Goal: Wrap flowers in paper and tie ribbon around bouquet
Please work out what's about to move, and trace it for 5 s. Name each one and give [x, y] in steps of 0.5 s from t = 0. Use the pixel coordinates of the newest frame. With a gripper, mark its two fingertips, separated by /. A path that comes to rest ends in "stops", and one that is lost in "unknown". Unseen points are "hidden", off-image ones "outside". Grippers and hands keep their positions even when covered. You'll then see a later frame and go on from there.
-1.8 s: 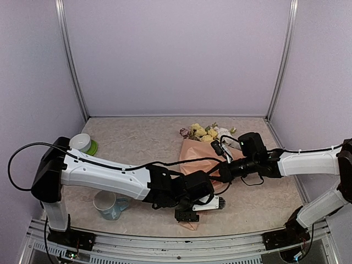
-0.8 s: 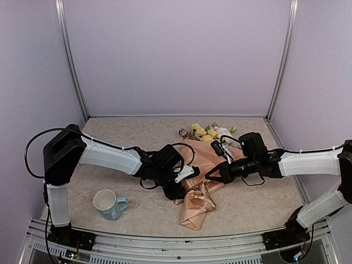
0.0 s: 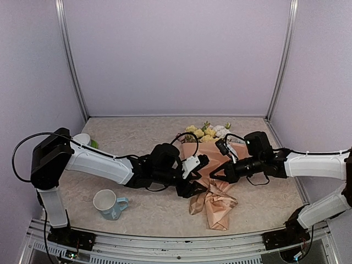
robot's left gripper: [201, 178]/[206, 190] [211, 177]/[212, 179] [211, 181]/[212, 185] [212, 180]/[213, 182] [210, 180]/[210, 180] [208, 177]/[208, 177] [207, 177]/[207, 177] [202, 181]/[202, 182] [200, 182]/[200, 182] [195, 181]/[195, 181] [193, 181]/[193, 181]
robot's right gripper: [211, 175]/[211, 175] [212, 177]/[212, 177] [212, 177]/[212, 177] [212, 177]/[212, 177] [211, 179]/[214, 176] [214, 184]/[217, 182] [212, 187]/[212, 187] [216, 182]/[216, 182] [219, 186]/[219, 186] [219, 192]/[219, 192] [219, 192]/[219, 191]

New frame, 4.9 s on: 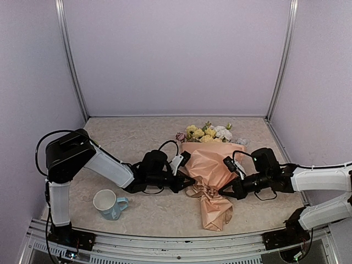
peach satin ribbon: [207, 194] [206, 193] [207, 194] [208, 194] [209, 194] [209, 192] [210, 189] [210, 188] [210, 187] [208, 186] [206, 185]
robot's left gripper: [194, 181]/[194, 181] [186, 178]/[192, 181] [198, 179]/[203, 190] [208, 193]/[208, 201] [206, 193]/[207, 199] [204, 189]/[204, 189] [205, 184]/[205, 184] [206, 186]/[206, 186] [205, 185]/[205, 185] [204, 182]/[204, 182] [204, 180]/[204, 180]
robot's right gripper: [219, 192]/[219, 192] [219, 191]/[219, 191] [217, 189]/[217, 189] [217, 188]/[217, 188] [217, 187]/[217, 187] [217, 188]/[217, 188] [215, 190]/[216, 188] [214, 171]/[217, 170] [213, 183]/[213, 182] [205, 182]/[206, 181] [206, 181]/[206, 181]

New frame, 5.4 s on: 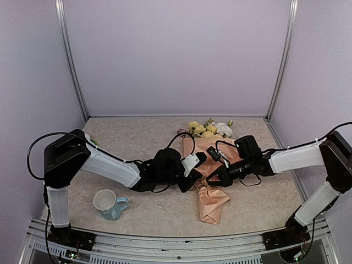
robot's left gripper: [201, 176]/[201, 176] [205, 179]/[205, 179] [204, 181]/[205, 181] [195, 171]/[201, 179] [194, 180]/[197, 189] [201, 186]/[203, 193] [199, 187]/[200, 189] [200, 183]/[200, 184] [201, 180]/[201, 180] [203, 185]/[203, 185] [204, 184]/[204, 184]

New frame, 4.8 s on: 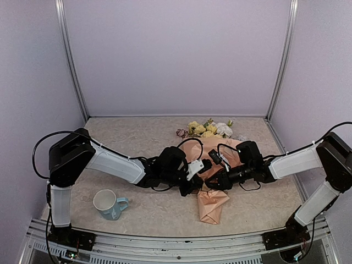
robot's left gripper: [204, 185]/[204, 185] [205, 182]/[205, 182] [204, 182]/[204, 182] [205, 182]/[205, 182] [206, 182]/[206, 182] [206, 182]/[206, 182] [203, 179]/[205, 184] [201, 176]/[203, 180] [203, 180]/[206, 185] [207, 181]/[207, 181] [204, 183]/[204, 183]

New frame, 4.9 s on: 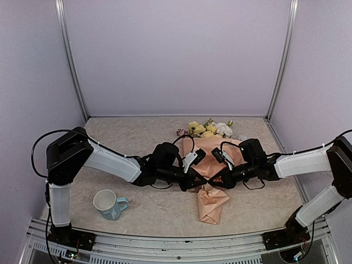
robot's left gripper: [206, 182]/[206, 182] [204, 183]/[204, 183] [204, 182]/[204, 182] [204, 182]/[204, 182] [203, 182]/[204, 183] [200, 177]/[203, 182] [185, 172]/[191, 182] [187, 178]/[189, 183] [188, 178]/[189, 179] [186, 181]/[186, 181] [183, 182]/[183, 182]
robot's right gripper: [209, 182]/[209, 182] [209, 182]/[210, 182] [211, 178]/[212, 177] [209, 182]/[209, 182] [210, 182]/[210, 182] [212, 179]/[212, 179] [212, 180]/[212, 180] [212, 180]/[212, 180] [212, 180]/[213, 180] [218, 177]/[218, 177] [226, 173]/[226, 173]

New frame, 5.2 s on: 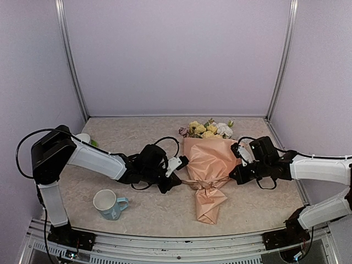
robot's left gripper: [180, 182]/[180, 182] [182, 182]/[183, 184] [180, 168]/[186, 177] [198, 178]/[201, 190] [201, 180]/[203, 186] [201, 180]/[203, 184] [197, 180]/[199, 187] [196, 180]/[198, 187] [200, 180]/[202, 184] [202, 178]/[203, 183] [199, 174]/[201, 178]
robot's right gripper: [230, 175]/[230, 175] [227, 180]/[227, 180] [227, 167]/[233, 164] [214, 181]/[218, 178] [212, 183]/[212, 182] [209, 181]/[209, 181] [207, 180]/[208, 179] [207, 181]/[210, 179] [207, 183]/[207, 182] [207, 183]/[207, 183] [208, 181]/[211, 180]

